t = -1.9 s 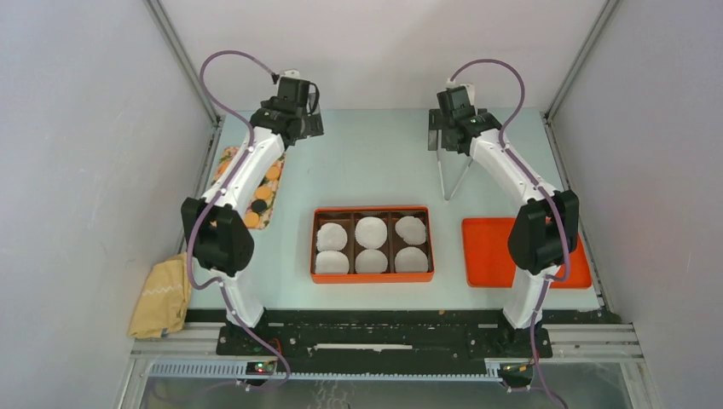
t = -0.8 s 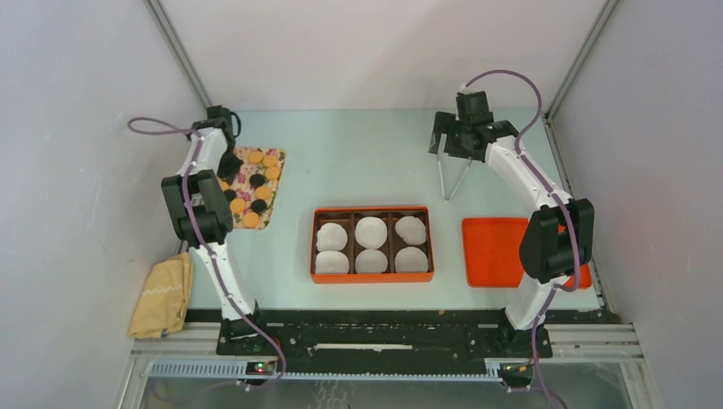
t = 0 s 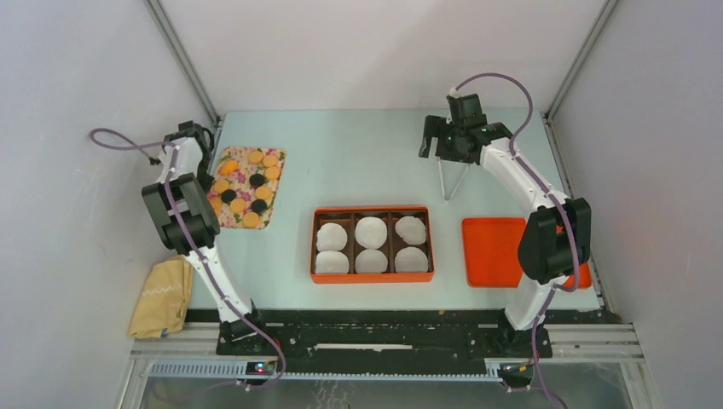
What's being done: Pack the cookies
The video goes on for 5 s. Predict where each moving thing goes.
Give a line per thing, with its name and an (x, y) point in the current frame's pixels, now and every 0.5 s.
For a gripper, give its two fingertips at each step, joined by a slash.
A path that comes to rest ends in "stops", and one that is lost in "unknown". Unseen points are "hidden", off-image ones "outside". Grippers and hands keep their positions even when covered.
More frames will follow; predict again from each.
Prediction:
floral cookie tray: (246, 188) (246, 188) (246, 188) (246, 188) (246, 188) (246, 188) (246, 188) (247, 188) (255, 187) (263, 187) (268, 186)
black round cookie: (259, 206) (259, 206) (259, 206) (259, 206) (259, 206) (260, 206) (262, 207) (264, 207) (274, 206) (284, 205) (289, 204)
orange round cookie: (237, 206) (237, 206) (237, 206) (237, 206) hidden hidden hidden hidden hidden hidden (263, 204)
orange round cookie: (251, 219) (251, 219) (251, 219) (251, 219) (251, 219) (251, 219) (251, 219) (252, 219) (262, 219) (273, 218) (278, 218)
left gripper: (204, 191)/(212, 182) (203, 191)/(211, 183) (214, 190)/(222, 183) (222, 188)/(230, 181) (235, 190)/(243, 184) (250, 193)/(258, 188) (262, 194)/(269, 190) (268, 191)/(275, 187) (258, 186)/(266, 180) (247, 180)/(256, 174) (228, 190)/(235, 184)
right gripper: (423, 157)/(452, 162) (415, 172)/(445, 176) (412, 180)/(443, 185) (413, 179)/(443, 184) (414, 176)/(444, 182) (415, 174)/(444, 180) (415, 173)/(444, 180) (416, 171)/(444, 179) stops

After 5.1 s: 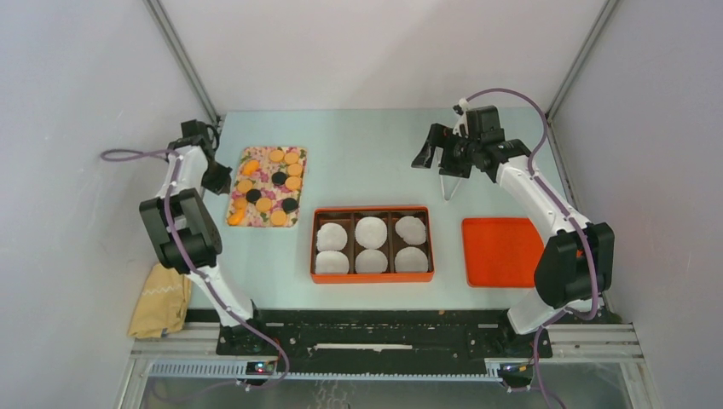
floral cookie tray: (268, 186) (268, 186) (268, 186) (277, 183) (277, 183) (277, 183) (282, 183) (309, 183) (345, 181) (350, 180) (353, 172)
orange box with paper cups: (372, 244) (372, 244) (372, 244) (372, 244) (372, 244) (372, 244) (374, 245) (385, 252) (394, 259) stops
black round cookie: (289, 204) (289, 204) (289, 204) (297, 201) (297, 201) (297, 201) (303, 201) (331, 199) (366, 201) (372, 199) (373, 191)
orange round cookie: (263, 204) (263, 204) (263, 204) (272, 202) (272, 202) (272, 202) (278, 202) (308, 200) (343, 200) (348, 198) (350, 190)
orange round cookie: (278, 218) (278, 218) (278, 218) (287, 215) (287, 215) (287, 215) (293, 214) (322, 211) (357, 212) (362, 211) (363, 202)
left gripper: (224, 193)/(230, 188) (224, 192)/(230, 185) (254, 186)/(261, 183) (277, 183)/(284, 180) (304, 184)/(311, 182) (302, 185)/(309, 183) (307, 186)/(314, 183) (335, 189)/(342, 185) (365, 192)/(372, 188) (359, 192)/(365, 188) (350, 195)/(356, 191)
right gripper: (415, 166)/(442, 175) (412, 169)/(441, 177) (412, 169)/(441, 177) (412, 169)/(441, 177) (413, 168)/(441, 176) (413, 167)/(441, 175) (414, 166)/(441, 175) (416, 164)/(443, 173) (415, 166)/(441, 174) (412, 175)/(440, 182) (408, 189)/(437, 193)

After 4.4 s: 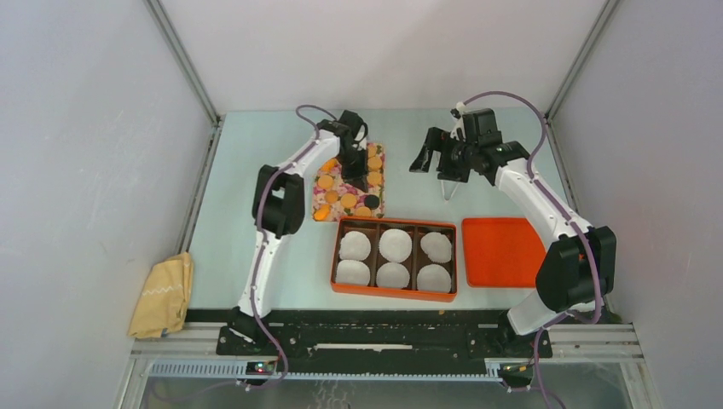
floral cookie tray: (349, 182) (352, 173) (356, 165) (359, 156) (360, 148) stops
orange box with paper cups: (394, 259) (394, 259) (394, 259) (394, 259) (394, 259) (394, 259) (386, 256) (368, 244) (357, 236) stops
black round cookie: (372, 201) (373, 193) (374, 185) (375, 176) (377, 169) stops
orange round cookie: (348, 200) (350, 191) (352, 183) (354, 174) (356, 166) stops
orange round cookie: (361, 212) (363, 204) (364, 195) (365, 187) (367, 178) stops
left gripper: (360, 191)/(367, 188) (351, 194)/(358, 191) (342, 197)/(349, 194) (333, 200)/(340, 197) (336, 194)/(343, 191) (336, 205)/(344, 202) (335, 209)/(343, 207) (332, 209)/(340, 207) (329, 200)/(337, 197) (327, 173)/(336, 169) (327, 172)/(336, 168)
right gripper: (412, 172)/(441, 180) (409, 186)/(437, 190) (406, 200)/(434, 201) (402, 214)/(430, 212) (419, 229)/(443, 229) (435, 252)/(458, 256) (438, 260)/(453, 264) (423, 247)/(434, 250) (412, 225)/(432, 230) (420, 189)/(451, 196) (429, 173)/(464, 179)

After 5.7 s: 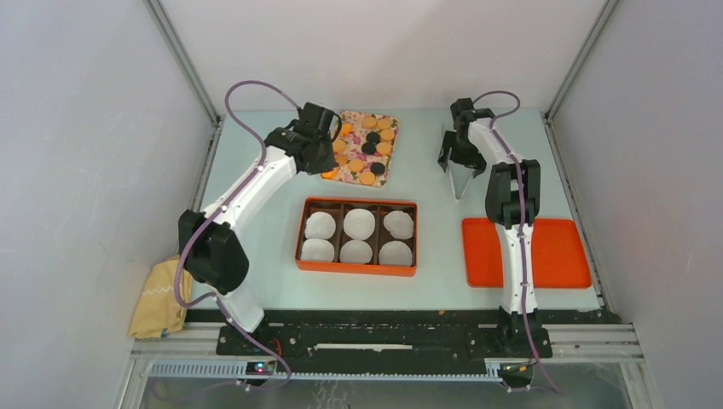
metal tongs: (461, 162) (463, 162) (456, 170) (430, 168) (411, 183) (406, 179) (406, 174) (406, 166) (393, 171) stops
left gripper: (327, 174)/(336, 169) (328, 175)/(337, 171) (331, 176)/(340, 171) (356, 132)/(361, 127) (393, 146)/(397, 141) (398, 170)/(403, 165) (383, 173)/(387, 169) (347, 153)/(352, 149) (335, 170)/(340, 166) (329, 173)/(334, 169) (322, 171)/(327, 166)
right gripper: (442, 169)/(474, 176) (452, 173)/(472, 174) (449, 183)/(462, 183) (426, 182)/(439, 180) (407, 191)/(418, 187) (403, 185)/(412, 177) (404, 180)/(412, 172) (402, 172)/(410, 163) (391, 177)/(399, 169) (387, 177)/(395, 171) (386, 173)/(393, 166)

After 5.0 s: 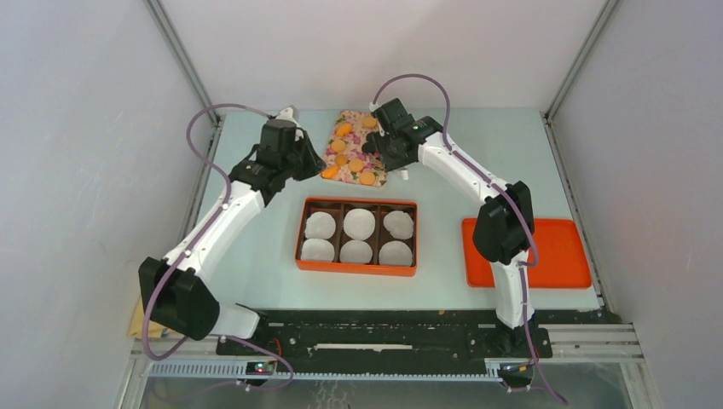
metal tongs: (389, 168) (374, 178) (344, 233) (341, 231) (339, 229) (342, 219) (354, 186) (372, 178) (373, 175) stops
black round cookie: (376, 164) (354, 168) (322, 230) stops
left gripper: (322, 171)/(327, 166) (292, 164)/(295, 159) (268, 150)/(273, 146) (271, 153)/(275, 149) (275, 155)/(278, 150) (278, 155)/(281, 150) (281, 154)/(285, 149) (283, 154)/(286, 149) stops
right gripper: (386, 173)/(393, 166) (374, 186)/(379, 177) (348, 240)/(351, 231) (344, 238)/(346, 228) (341, 236)/(345, 226) (345, 227)/(349, 216) (359, 197)/(365, 187) (372, 187)/(379, 178) (372, 183)/(380, 175) stops

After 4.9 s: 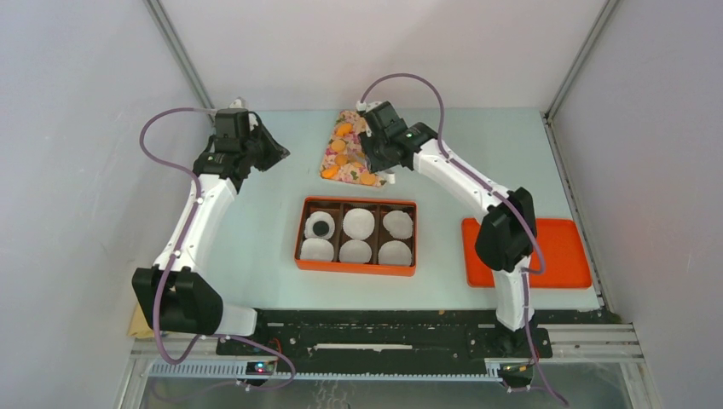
metal tongs: (371, 166) (373, 211) (377, 227) (375, 227) (372, 195) (382, 182) (381, 185) (383, 190) (409, 216) (415, 234) (414, 238)
orange round cookie: (356, 156) (355, 201) (360, 220) stops
orange round cookie: (367, 177) (367, 177) hidden hidden hidden (367, 177) (367, 177) (370, 180) (391, 200) (400, 219) (399, 228)
right gripper: (371, 173)/(377, 167) (375, 218)/(381, 210) (379, 233)/(384, 225) (377, 234)/(383, 224) (376, 206)/(384, 196) (378, 191)/(388, 183) (377, 193)/(387, 185) (380, 197)/(389, 191) (408, 227)/(417, 220) (414, 244)/(423, 237) (414, 247)/(424, 238)

